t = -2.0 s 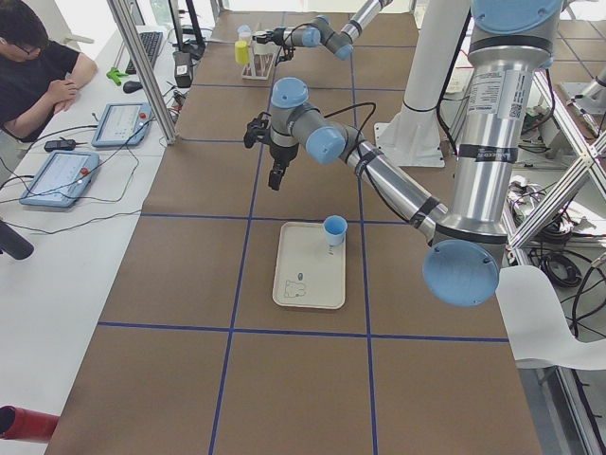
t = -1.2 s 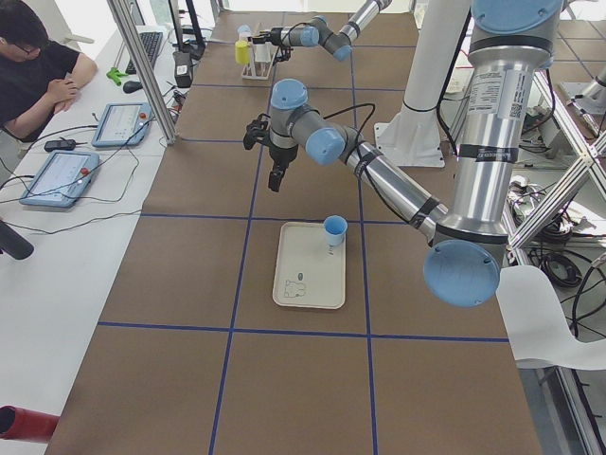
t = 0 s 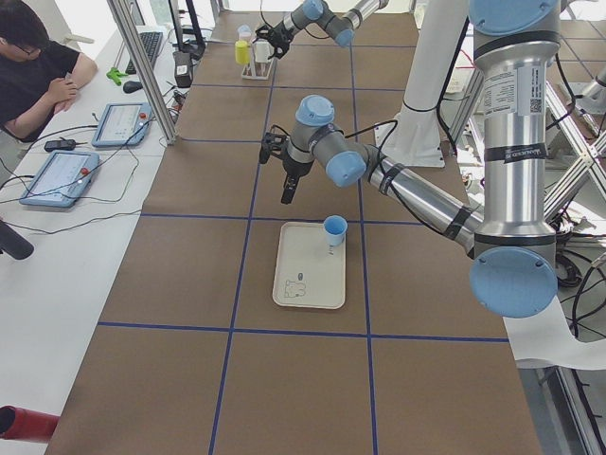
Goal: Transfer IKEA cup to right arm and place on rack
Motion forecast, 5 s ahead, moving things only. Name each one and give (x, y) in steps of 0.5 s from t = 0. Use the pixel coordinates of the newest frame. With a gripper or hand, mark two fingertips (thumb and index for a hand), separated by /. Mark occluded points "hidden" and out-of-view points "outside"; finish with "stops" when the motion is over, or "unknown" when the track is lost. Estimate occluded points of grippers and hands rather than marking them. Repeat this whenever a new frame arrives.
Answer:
light blue cup: (335, 230) (335, 230) (335, 230) (335, 230) (335, 230) (335, 229) (331, 225) (324, 196) (314, 153) hidden hidden
robot's left gripper: (284, 202)/(291, 179) (312, 206)/(316, 182) (332, 223)/(335, 200) (334, 238)/(336, 216) (334, 244)/(335, 225) (334, 236)/(334, 233) (333, 231)/(333, 231) (323, 211)/(323, 210) (315, 161)/(315, 160) (312, 116)/(312, 115) (318, 106)/(318, 105)
robot's right gripper: (268, 57)/(254, 42) (275, 63)/(263, 47) (281, 68)/(270, 54) (282, 70)/(271, 56) (283, 71)/(272, 57) (283, 71)/(272, 57) (284, 72)/(273, 58) (288, 78)/(275, 65) (300, 94)/(285, 84) (316, 105)/(299, 98) (328, 111)/(310, 105)

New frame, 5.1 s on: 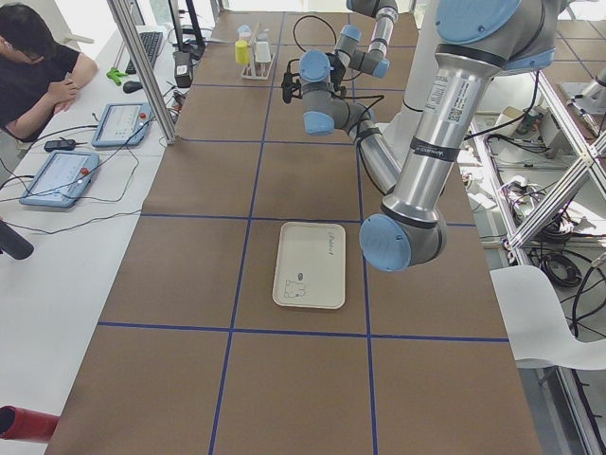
hand on the left: (71, 81)/(78, 88) (70, 80)/(77, 87) (69, 79)/(76, 86) (68, 79)/(76, 85) (68, 79)/(76, 85) (68, 79)/(76, 85) (68, 79)/(76, 85) (55, 72)/(63, 76) (40, 65)/(48, 65) (26, 58)/(33, 54) (25, 61)/(33, 57)
robot's left gripper: (318, 106)/(318, 105) (321, 107)/(321, 106) (324, 108)/(324, 107) (323, 110)/(323, 110) (329, 109)/(329, 109) (330, 110)/(330, 110) (329, 111)/(329, 111) (329, 111)/(329, 111) (328, 111)/(329, 111) (323, 115)/(324, 105) (309, 128)/(311, 103)
robot's right gripper: (329, 111)/(310, 106) (334, 111)/(313, 105) (335, 108)/(314, 103) (337, 107)/(316, 102) (338, 107)/(317, 102) (339, 107)/(318, 102) (341, 108)/(320, 103) (341, 108)/(321, 104) (338, 108)/(323, 105) (337, 108)/(322, 105) (326, 108)/(312, 103)

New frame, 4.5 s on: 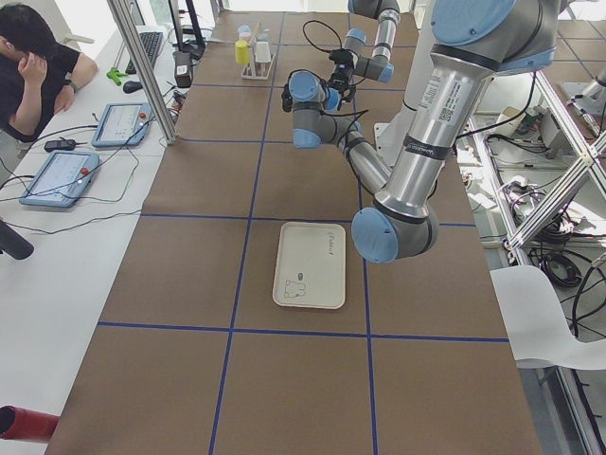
light blue cup: (331, 99) hidden hidden hidden hidden hidden (271, 6) (268, 13) (265, 18) stops
hand on the left: (26, 58)/(33, 54) (25, 61)/(32, 57) (25, 64)/(32, 61) (25, 67)/(32, 64) (27, 70)/(35, 65) (30, 72)/(38, 66) (39, 75)/(47, 70) (54, 77)/(63, 79) (67, 79)/(76, 86) stops
robot's left gripper: (323, 115)/(324, 105) (309, 128)/(311, 103) (291, 148)/(291, 124) (270, 172)/(277, 151) (257, 200)/(269, 180) stops
robot's right gripper: (337, 108)/(322, 105) (326, 108)/(311, 103) (306, 102)/(293, 94) (292, 77)/(279, 68) (277, 33)/(265, 28) outside/(263, 0) outside outside/(258, 3) (266, 6)/(259, 10) (267, 9)/(259, 13) (267, 11)/(260, 15)

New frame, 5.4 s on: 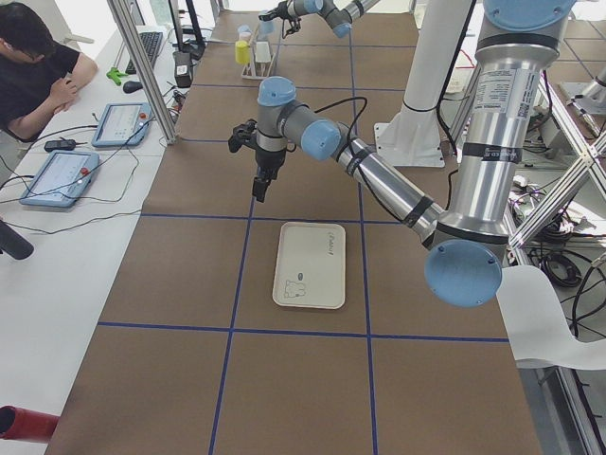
robot's left gripper: (261, 201)/(273, 180) (261, 200)/(273, 180) (261, 201)/(273, 180) (261, 202)/(273, 181) (261, 202)/(273, 181) (261, 202)/(273, 181) (261, 202)/(273, 181) (260, 201)/(272, 181) (242, 209)/(258, 189) (213, 263)/(235, 239) (245, 342)/(260, 307)
robot's right gripper: (268, 12)/(260, 17) (268, 14)/(260, 19) (266, 17)/(259, 22) (265, 19)/(258, 25) (265, 20)/(257, 25) (267, 18)/(257, 26) (264, 16)/(254, 23) (262, 8)/(250, 8) (268, 12)/(253, 2) (277, 16)/(264, 3) (286, 11)/(280, 2)

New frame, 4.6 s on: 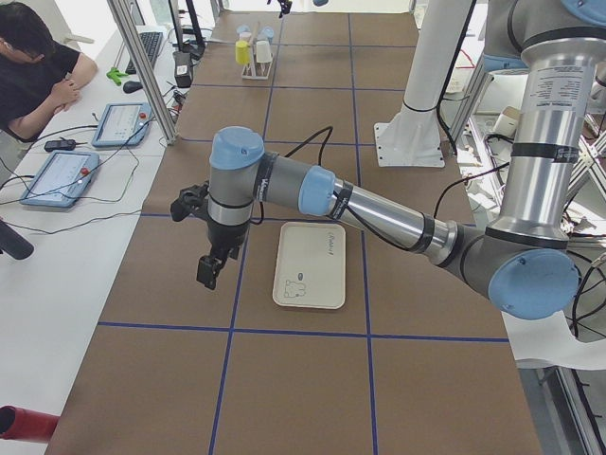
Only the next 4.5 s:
hand on the left: (71, 81)/(80, 91) (71, 81)/(80, 91) (71, 80)/(79, 91) (70, 80)/(79, 90) (69, 80)/(78, 89) (70, 80)/(78, 89) (71, 80)/(79, 89) (67, 79)/(77, 88) (63, 78)/(74, 86) (59, 78)/(73, 82)
hand on the right: (62, 100)/(56, 112) (62, 100)/(56, 112) (62, 100)/(56, 112) (62, 100)/(56, 112) (62, 100)/(56, 112) (62, 100)/(56, 112) (62, 100)/(56, 112) (64, 92)/(59, 104) (66, 83)/(62, 96) (65, 80)/(62, 93)
robot's left gripper: (212, 287)/(234, 260) (264, 353)/(275, 316) (290, 351)/(298, 315) (285, 336)/(297, 304) stops
robot's right gripper: (280, 16)/(269, 4) (289, 8)/outside (300, 7)/outside (306, 8)/(304, 1) stops

